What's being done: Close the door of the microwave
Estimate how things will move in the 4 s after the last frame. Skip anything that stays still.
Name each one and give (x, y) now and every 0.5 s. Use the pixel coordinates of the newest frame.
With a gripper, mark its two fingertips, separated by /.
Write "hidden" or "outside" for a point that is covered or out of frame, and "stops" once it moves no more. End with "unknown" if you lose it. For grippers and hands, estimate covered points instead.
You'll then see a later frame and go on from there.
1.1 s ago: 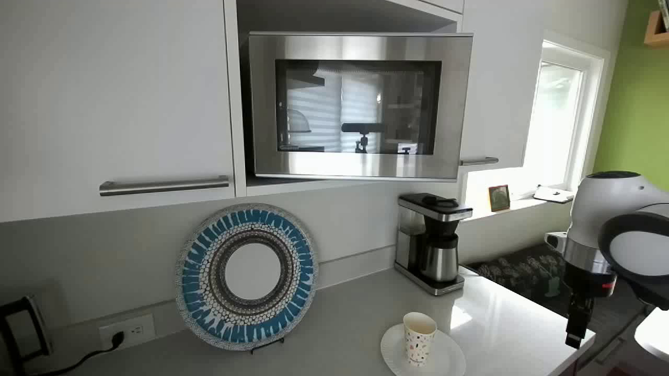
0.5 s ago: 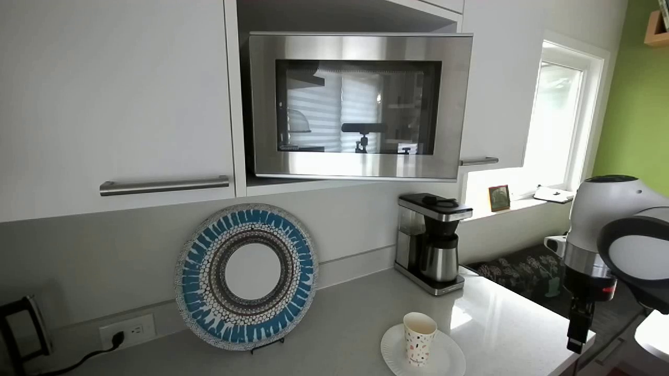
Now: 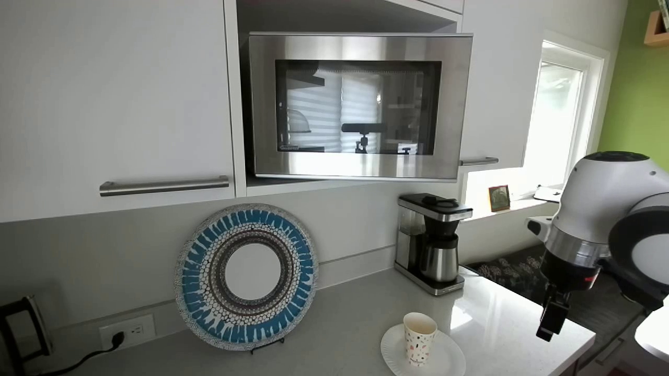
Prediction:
gripper: (548, 307)/(544, 336) (536, 300)/(530, 333) (519, 279)/(514, 312) (487, 206)/(478, 238) (457, 160)/(442, 191) (458, 158)/(439, 183) (448, 151)/(419, 166) (435, 142)/(404, 153) (420, 139)/(391, 148)

